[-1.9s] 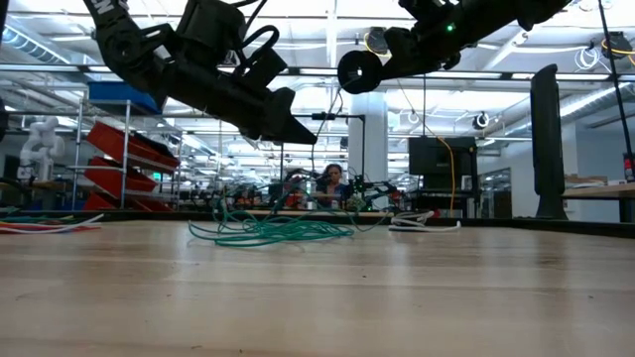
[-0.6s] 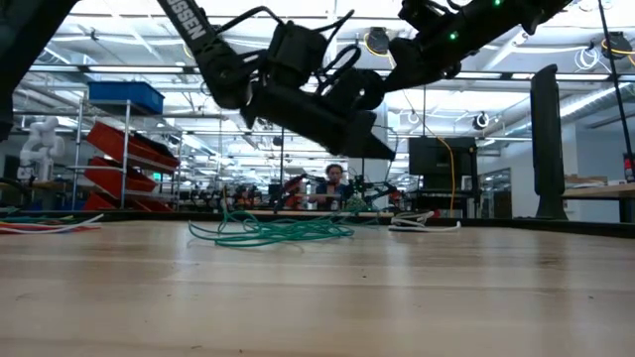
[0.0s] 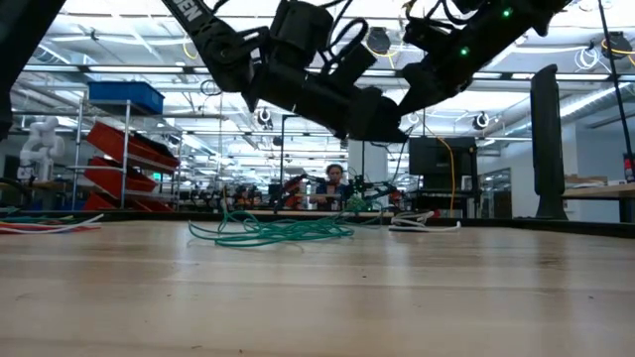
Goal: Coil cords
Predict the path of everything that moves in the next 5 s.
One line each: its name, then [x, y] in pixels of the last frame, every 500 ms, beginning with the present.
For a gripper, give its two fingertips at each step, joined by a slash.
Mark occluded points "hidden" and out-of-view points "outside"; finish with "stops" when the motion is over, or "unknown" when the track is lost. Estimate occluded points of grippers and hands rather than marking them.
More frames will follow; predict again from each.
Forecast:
black spool: [376, 116] [375, 116] [369, 108] [364, 101] [365, 102] [367, 106] [370, 111] [380, 84] [385, 69] [387, 62] [387, 62]
robot's left gripper: [406, 139]/[406, 139] [407, 138]/[407, 138] [388, 168]/[388, 168] [366, 191]/[366, 191] [376, 215]/[376, 215] [406, 186]/[406, 186] [407, 184]/[408, 184] [397, 129]/[398, 129] [378, 138]/[381, 140] [344, 146]/[347, 149] [345, 148]/[349, 150]
robot's right gripper: [397, 114]/[397, 114] [396, 112]/[396, 112] [388, 103]/[388, 103] [384, 97]/[384, 97] [383, 96]/[383, 96] [384, 98]/[384, 98] [390, 109]/[390, 109] [397, 77]/[397, 77] [403, 60]/[403, 60] [406, 56]/[406, 56] [406, 56]/[406, 56]

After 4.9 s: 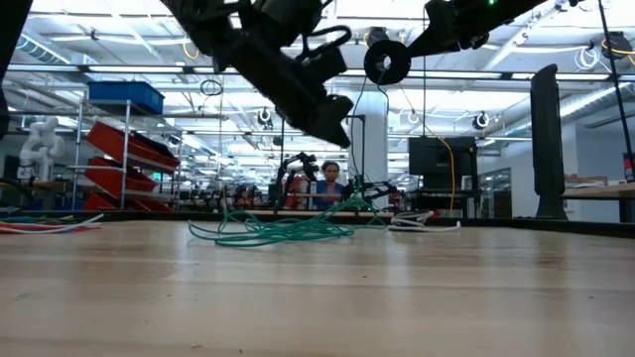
black spool: [387, 62] [387, 62] [387, 63] [387, 63] [386, 64] [386, 64] [384, 64] [378, 61] [373, 65] [370, 94] [367, 122]
robot's left gripper: [345, 142]/[349, 144] [353, 143]/[357, 144] [346, 153]/[350, 155] [354, 152]/[360, 152] [355, 154]/[361, 156] [353, 151]/[358, 153] [361, 148]/[363, 149] [359, 149]/[360, 149] [369, 135]/[369, 135] [383, 128]/[383, 128] [384, 127]/[384, 127]
robot's right gripper: [406, 56]/[406, 56] [406, 56]/[406, 56] [406, 57]/[406, 57] [405, 56]/[405, 56] [405, 58]/[405, 58] [405, 58]/[405, 58] [405, 56]/[405, 56] [403, 55]/[403, 55] [389, 60]/[389, 60] [369, 87]/[369, 87] [379, 114]/[379, 114]

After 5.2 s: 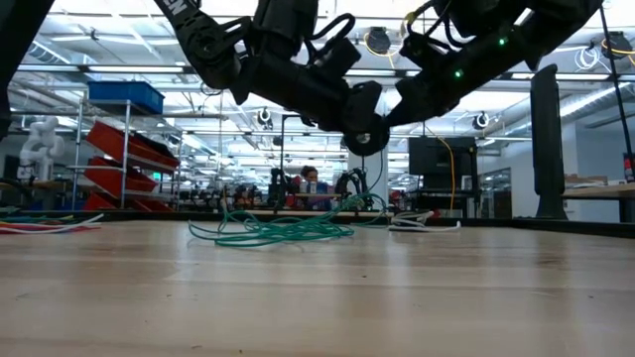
black spool: [365, 134] [374, 148] [380, 145] [373, 133] [372, 130] [373, 129] [374, 128] [376, 127] [382, 135] [401, 171] [415, 197]
robot's left gripper: [384, 128]/[384, 128] [367, 126]/[367, 126] [351, 142]/[351, 142] [354, 147]/[354, 147] [362, 142]/[364, 142] [361, 132]/[366, 132] [356, 130]/[360, 131] [357, 132]/[361, 132] [346, 125]/[350, 125] [313, 148]/[313, 147] [351, 165]/[351, 162]
robot's right gripper: [384, 124]/[384, 124] [391, 137]/[391, 137] [396, 131]/[396, 131] [390, 121]/[390, 121] [386, 109]/[386, 109] [385, 107]/[385, 107] [388, 113]/[388, 113] [388, 113]/[388, 113] [388, 116]/[388, 116] [405, 146]/[405, 146] [421, 171]/[421, 171]

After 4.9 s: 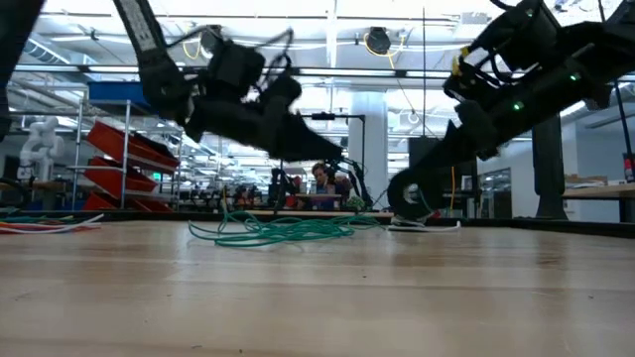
black spool: [415, 193] [417, 210] [413, 210] [412, 210] [411, 210] [410, 210] [410, 210] [409, 206] [400, 171] [405, 121] [410, 83]
robot's left gripper: [342, 155]/[342, 151] [376, 165]/[378, 163] [372, 187]/[373, 186] [385, 205]/[385, 206] [396, 210]/[398, 212] [397, 210]/[398, 211] [397, 211]/[398, 212] [396, 210]/[396, 210] [360, 180]/[359, 183] [340, 173]/[341, 179] [352, 144]/[355, 150]
robot's right gripper: [417, 167]/[417, 167] [433, 189]/[433, 189] [435, 196]/[435, 196] [434, 195]/[434, 195] [435, 197]/[435, 197] [430, 208]/[431, 208] [427, 206]/[427, 206] [424, 200]/[424, 200] [419, 169]/[419, 169] [421, 124]/[421, 124] [426, 90]/[426, 90]

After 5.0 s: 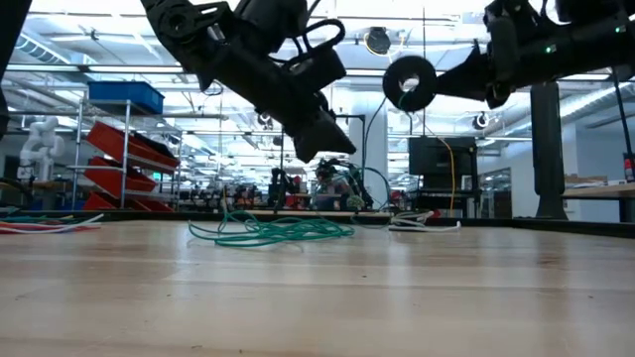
black spool: [410, 83] [415, 43] [412, 19] [412, 29] [412, 28] [412, 28] [412, 31] [412, 31] [411, 31] [411, 31] [397, 36]
robot's left gripper: [352, 144]/[355, 150] [362, 132]/[367, 136] [365, 140]/[371, 143] [372, 101]/[375, 99] [377, 122]/[387, 121] [392, 142]/[403, 139] [394, 142]/[405, 140] [394, 142]/[401, 141] [396, 139]/[403, 138] [396, 144]/[397, 144] [400, 144]/[400, 144]
robot's right gripper: [426, 90]/[426, 90] [429, 53]/[429, 53] [426, 27]/[426, 27] [427, 36]/[427, 36] [427, 36]/[427, 36] [427, 35]/[427, 35] [426, 38]/[426, 38] [426, 38]/[426, 38] [426, 38]/[426, 38] [426, 38]/[426, 38] [413, 43]/[413, 43]

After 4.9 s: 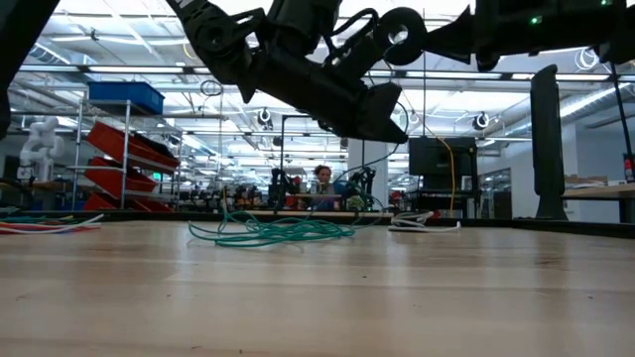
black spool: [400, 36] [385, 39] [349, 69] [354, 93] [360, 113] [370, 129] [377, 144] [382, 167] [393, 182] [400, 176] [401, 141]
robot's left gripper: [404, 138]/[405, 138] [407, 140]/[407, 140] [406, 145]/[406, 145] [398, 159]/[398, 159] [393, 166]/[393, 166] [391, 171]/[391, 171] [389, 172]/[389, 172] [394, 169]/[394, 169] [377, 167]/[377, 167] [356, 187]/[356, 187] [383, 161]/[383, 161]
robot's right gripper: [416, 44]/[416, 44] [401, 47]/[401, 47] [364, 75]/[364, 75] [364, 101]/[364, 101] [374, 127]/[374, 127] [379, 141]/[379, 141] [389, 163]/[389, 163] [394, 185]/[394, 185] [415, 206]/[415, 206] [415, 194]/[415, 194] [413, 150]/[413, 150]

